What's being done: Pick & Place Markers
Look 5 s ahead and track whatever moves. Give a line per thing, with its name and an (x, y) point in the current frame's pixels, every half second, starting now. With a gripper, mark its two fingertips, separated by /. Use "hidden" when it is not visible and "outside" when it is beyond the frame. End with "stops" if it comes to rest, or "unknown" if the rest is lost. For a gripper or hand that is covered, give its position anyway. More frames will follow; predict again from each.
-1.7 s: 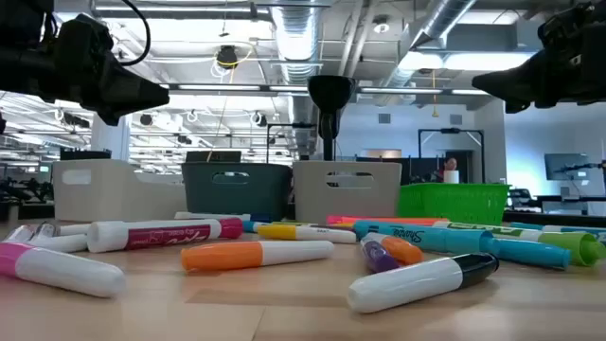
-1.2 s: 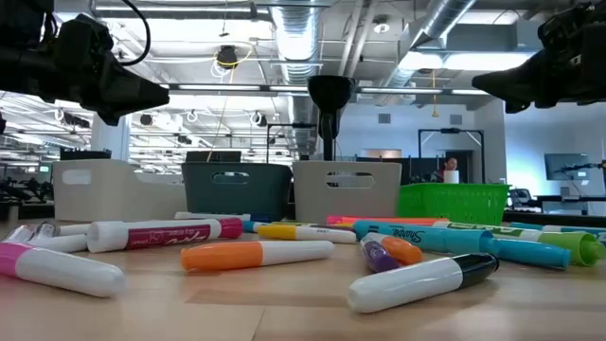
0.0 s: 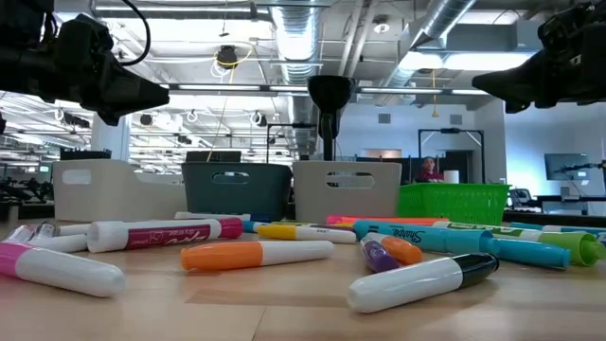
robot's left gripper: (168, 101)/(167, 95) (168, 101)/(167, 95) (168, 101)/(167, 95) (168, 101)/(167, 95) (168, 101)/(167, 95) (169, 97)/(168, 94) (170, 87)/(169, 82) (198, 9)/outside (238, 49)/(242, 42) (215, 60)/(198, 37) (177, 92)/(147, 73)
robot's right gripper: (472, 82)/(472, 82) (472, 82)/(472, 82) (472, 82)/(472, 82) (472, 82)/(472, 82) (472, 82)/(472, 82) (473, 62)/(473, 62) (474, 54)/(474, 54) (458, 18)/(453, 30) (395, 30)/(390, 44) (334, 63)/(333, 74) (280, 104)/(272, 113)

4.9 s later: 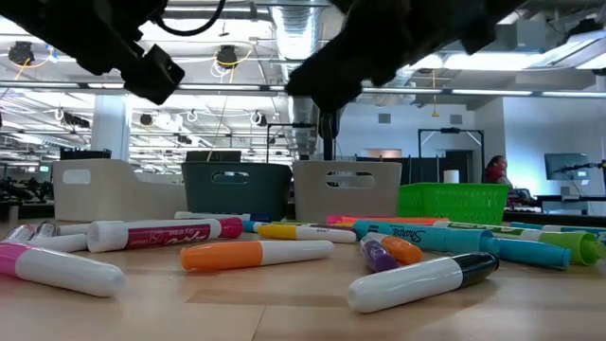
orange-capped white marker: (258, 254) (258, 254) (258, 254) (251, 233) (278, 181) (370, 128) (425, 171) hidden hidden hidden hidden
robot's left gripper: (171, 91)/(139, 70) (176, 93)/(148, 71) (176, 94)/(148, 72) (176, 95)/(148, 73) (177, 94)/(149, 73) (179, 91)/(151, 70) (179, 91)/(151, 70) (179, 91)/(151, 69) (179, 90)/(152, 68) (176, 99)/(148, 78) (167, 136)/(147, 112)
robot's right gripper: (290, 85)/(284, 95) (274, 203)/(264, 207) (297, 246)/(279, 244) (291, 264)/(283, 261) (277, 123)/(276, 123) (383, 102)/(383, 102) (429, 182)/(431, 182) (431, 217)/(435, 216) (419, 185)/(432, 182) (364, 124)/(377, 132) (352, 190)/(370, 205)

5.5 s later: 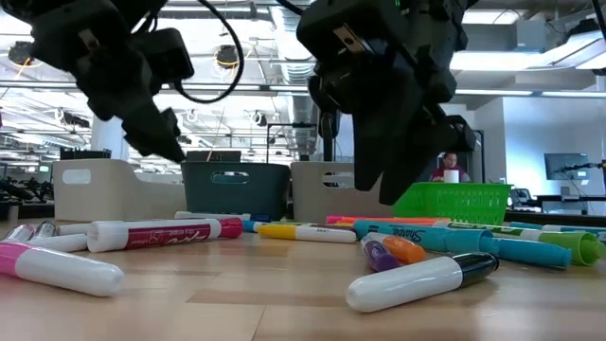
orange-capped white marker: (393, 247) (393, 247) (413, 242) (429, 166) (439, 120) hidden hidden hidden hidden hidden hidden
teal-capped white marker: (502, 249) (502, 249) (522, 245) (519, 246) (517, 246) (517, 246) (517, 246) (507, 246) (502, 246) (503, 246) (509, 246)
blue Sharpie highlighter: (425, 237) (425, 237) (439, 237) (441, 237) (441, 237) (441, 237) (441, 237) (438, 237) (436, 237) (435, 237) (430, 237)
green Expo marker: (520, 242) (520, 242) (532, 240) (530, 240) (528, 241) (528, 241) (528, 241) (523, 241) (516, 241) stops
robot's left gripper: (181, 159)/(167, 138) (188, 122)/(172, 96) stops
robot's right gripper: (364, 192)/(384, 205) (372, 228)/(392, 236) (381, 261)/(391, 262) (362, 169)/(366, 172) (438, 116)/(439, 116) (434, 168)/(434, 168) (423, 151)/(423, 151) (477, 212)/(485, 215) (475, 228)/(486, 230) (460, 171)/(467, 181) (504, 239)/(509, 241)

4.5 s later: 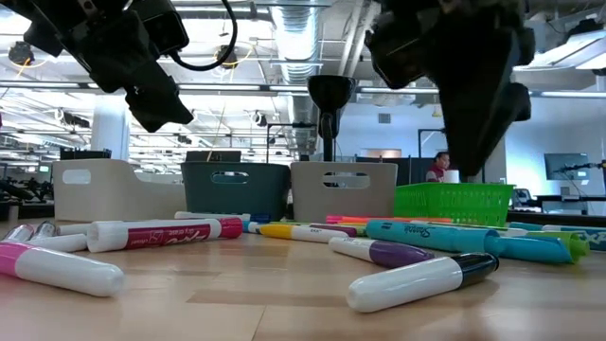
teal-capped white marker: (503, 246) (509, 246) (516, 246) (487, 207) (450, 159) (427, 130) hidden hidden hidden hidden hidden
pink-capped white marker: (15, 238) (15, 238) (15, 238) (15, 238) (15, 238) (14, 238) (12, 238) (10, 238) (9, 238) (11, 238) (39, 225)
blue Sharpie highlighter: (435, 237) (430, 237) (425, 238) (418, 237) (409, 237) (402, 237) (398, 237) stops
magenta Expo marker: (165, 234) (165, 234) (165, 234) (165, 234) (165, 234) (165, 234) (165, 234) (165, 234) (165, 234) (177, 235) (183, 235)
thin navy Expo marker: (44, 233) (44, 233) (44, 233) (44, 233) (44, 233) (42, 233) (37, 233) (32, 233) (31, 233) (53, 231) (65, 230)
robot's left gripper: (189, 120)/(173, 95) (188, 121)/(172, 96) (188, 121)/(173, 95) (170, 149)/(158, 127) (106, 139)/(76, 123) (55, 192)/outside (68, 195)/(7, 187) (53, 240)/outside (43, 181)/outside (33, 250)/outside (25, 249)/(9, 251)
robot's right gripper: (460, 171)/(467, 181) (504, 239)/(509, 241) (502, 263)/(505, 262) (432, 154)/(433, 155) (431, 125)/(433, 125) (434, 143)/(435, 142) (432, 191)/(434, 191) (437, 206)/(441, 206) (427, 209)/(442, 207) (425, 208)/(441, 207) (403, 188)/(416, 189)

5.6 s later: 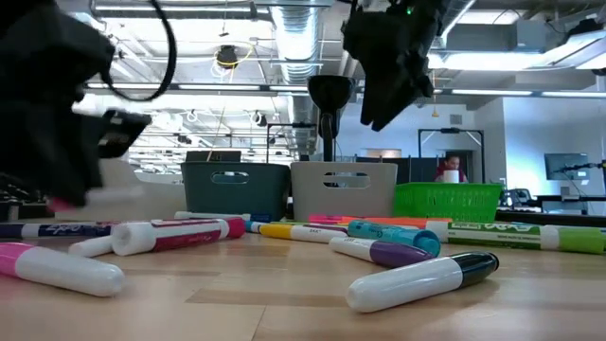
pink-capped white marker: (95, 199) (143, 147) (176, 110) (181, 102) (182, 101) (184, 101) (187, 100) (191, 98) (191, 98) (191, 98) (209, 108)
robot's left gripper: (101, 199)/(91, 200) (149, 135)/(143, 133) (181, 111)/(177, 110) (182, 108)/(178, 106) (182, 108)/(178, 106) (183, 106)/(179, 104) (188, 105)/(184, 103) (194, 101)/(191, 99) (194, 101)/(191, 99) (195, 101)/(190, 99) (201, 99)/(196, 96)
robot's right gripper: (363, 124)/(373, 130) (296, 47)/(302, 61) (244, 87)/(251, 96) (209, 83)/(221, 94) (195, 55)/(209, 71) (191, 53)/(203, 68) (194, 61)/(207, 78) (206, 82)/(213, 90) (209, 86)/(211, 88) (209, 85)/(210, 87) (221, 102)/(223, 103)

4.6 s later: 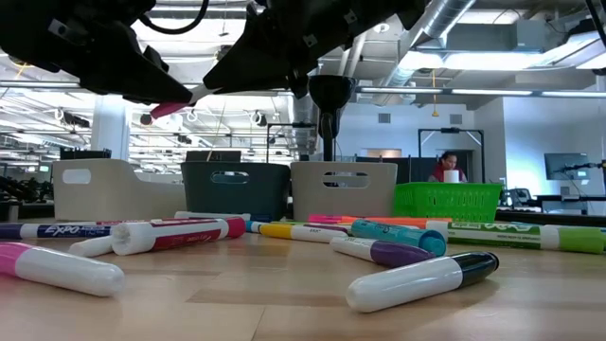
pink-capped white marker: (191, 98) (213, 111) (340, 86) (381, 122) (423, 157) hidden hidden hidden hidden hidden hidden
robot's left gripper: (196, 101)/(191, 98) (201, 99)/(196, 95) (203, 97)/(197, 93) (203, 97)/(197, 93) (191, 97)/(182, 90) (201, 102)/(194, 96) (192, 102)/(182, 94) (116, 184)/(103, 178) (61, 224)/(45, 221) (37, 219)/(14, 216) (45, 248)/(35, 249)
robot's right gripper: (209, 85)/(210, 87) (225, 102)/(227, 104) (349, 78)/(350, 79) (428, 136)/(430, 136) (420, 167)/(423, 166) (425, 202)/(430, 199) (411, 178)/(421, 172) (346, 115)/(354, 117) (326, 107)/(334, 110) (321, 109)/(330, 113) (284, 89)/(293, 95)

